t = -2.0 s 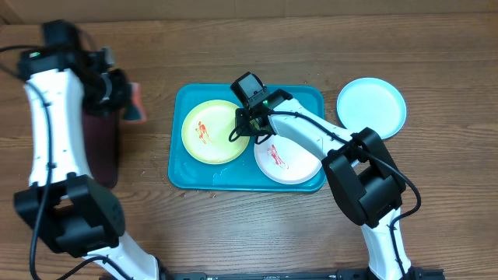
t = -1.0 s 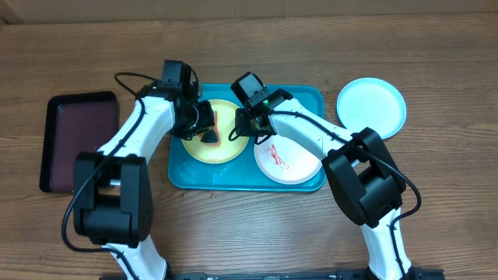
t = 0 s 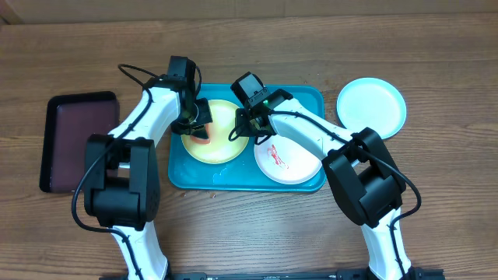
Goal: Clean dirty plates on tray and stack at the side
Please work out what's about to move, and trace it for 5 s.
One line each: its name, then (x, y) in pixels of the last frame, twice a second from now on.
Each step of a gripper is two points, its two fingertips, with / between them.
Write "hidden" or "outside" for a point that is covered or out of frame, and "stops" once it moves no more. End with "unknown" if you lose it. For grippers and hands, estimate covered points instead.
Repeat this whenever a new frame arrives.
pink and green sponge: (202, 131) (213, 139) (222, 144) (219, 135) (216, 126) (203, 133) (184, 128) (152, 117) (125, 124) (127, 123) (129, 121)
yellow plate: (216, 131) (217, 131) (219, 130) (218, 127) (218, 124) (213, 128) (213, 131) (225, 127) (230, 113) (224, 104) (249, 98)
robot's left gripper: (202, 125)/(202, 125) (220, 126)/(220, 126) (220, 145)/(220, 145) (189, 132)/(189, 132) (211, 120)/(211, 120) (218, 134)/(218, 134) (179, 127)/(179, 127) (135, 112)/(135, 112) (119, 117)/(120, 117) stops
robot's right gripper: (250, 129)/(250, 129) (252, 128)/(252, 128) (251, 129)/(251, 129) (245, 131)/(245, 131) (252, 127)/(252, 127) (249, 129)/(249, 129) (246, 131)/(246, 131) (261, 112)/(261, 112) (252, 93)/(252, 93) (240, 87)/(240, 87) (293, 88)/(293, 88)

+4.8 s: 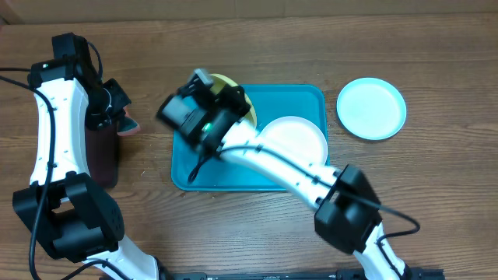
pink and green sponge: (128, 122) (130, 121) (131, 119) (131, 119) (131, 119) (131, 119) (131, 119) (132, 119) (136, 118) (138, 117) (149, 115)
yellow plate: (226, 105) (285, 89) (351, 89) (384, 93) (373, 105) stops
white plate: (292, 149) (292, 149) (292, 149) (292, 149) (292, 149) (292, 149) (292, 149) (292, 149) (292, 149) (289, 151) (267, 148)
robot's left gripper: (121, 116)/(122, 116) (124, 115)/(125, 115) (125, 114)/(125, 114) (125, 114)/(126, 114) (125, 113)/(125, 113) (125, 113)/(126, 113) (125, 113)/(126, 113) (125, 113)/(126, 113) (131, 112)/(131, 112) (132, 111)/(132, 111) (145, 109)/(145, 109)
robot's right gripper: (250, 92)/(250, 92) (320, 90)/(320, 90) (389, 100)/(389, 100) (418, 106)/(418, 106) (406, 102)/(417, 108) (335, 104)/(358, 107) (311, 111)/(331, 106) (306, 132)/(322, 126) (306, 135)/(322, 128) (309, 141)/(318, 137) (287, 131)/(294, 131)

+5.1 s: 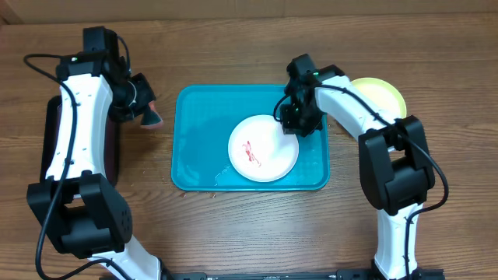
pink and green sponge: (151, 115) (157, 114) (187, 109) (224, 123) (222, 132) (217, 133) (211, 134) (212, 137) (230, 145) (207, 137) (174, 114)
white plate: (263, 148) (265, 148) (250, 131) (233, 136) (227, 134) (225, 133) (226, 133) (227, 132) (227, 132) (223, 131) (223, 132)
robot's left gripper: (147, 109)/(147, 109) (154, 108)/(155, 108) (186, 106)/(186, 106) (223, 118)/(223, 118) (224, 127)/(224, 126) (222, 130)/(222, 130) (196, 135)/(197, 135) (216, 128)/(216, 128) (230, 145)/(231, 145) (195, 135)/(195, 135) (190, 100)/(190, 100)
robot's right gripper: (287, 135)/(295, 135) (294, 141)/(297, 140) (282, 135)/(282, 135) (266, 138)/(266, 138) (260, 135)/(260, 135) stops

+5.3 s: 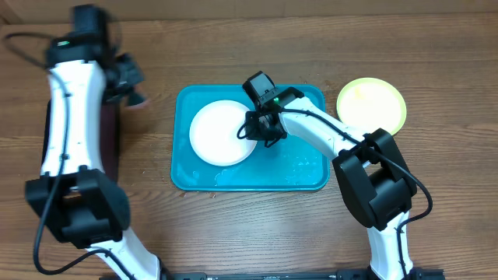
pink and green sponge: (135, 96) (100, 135) (85, 149) (82, 149) stops
white plate: (223, 133) (228, 132) (239, 118) (253, 96) (265, 90) (307, 86) (374, 93) (378, 106) (371, 107) stops
robot's left gripper: (127, 91)/(127, 91) (89, 134)/(89, 133) (70, 150)/(79, 138) (75, 149)/(93, 118) (83, 146)/(99, 114) (77, 134)/(89, 101) stops
robot's right gripper: (258, 134)/(258, 134) (261, 127)/(261, 127) (274, 111)/(274, 111) (277, 87)/(277, 87) (268, 77)/(268, 77) (347, 81)/(347, 81) (415, 112)/(415, 112) (404, 118)/(413, 124) (402, 114)/(420, 127) (405, 121)/(446, 143) (388, 124)/(425, 149)

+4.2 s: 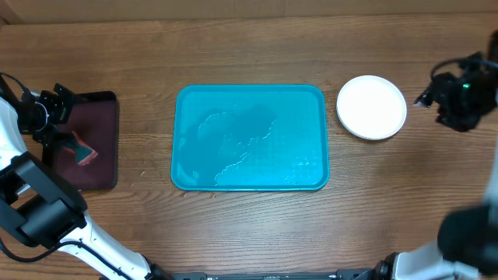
robot's right gripper: (417, 105)/(438, 120) (393, 126)/(434, 148) (387, 124)/(424, 149) (388, 123)/(428, 140) (367, 173)/(405, 175) (362, 163)/(398, 164) (359, 156)/(393, 153) (369, 152)/(403, 154) (368, 154)/(402, 158) stops

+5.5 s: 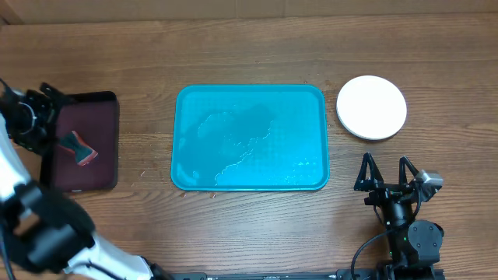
robot's left gripper: (59, 138)/(75, 102) (105, 120)/(141, 105) (146, 161)/(187, 165) (137, 158)/(180, 161) (123, 168)/(165, 161) (117, 171)/(158, 160) stops

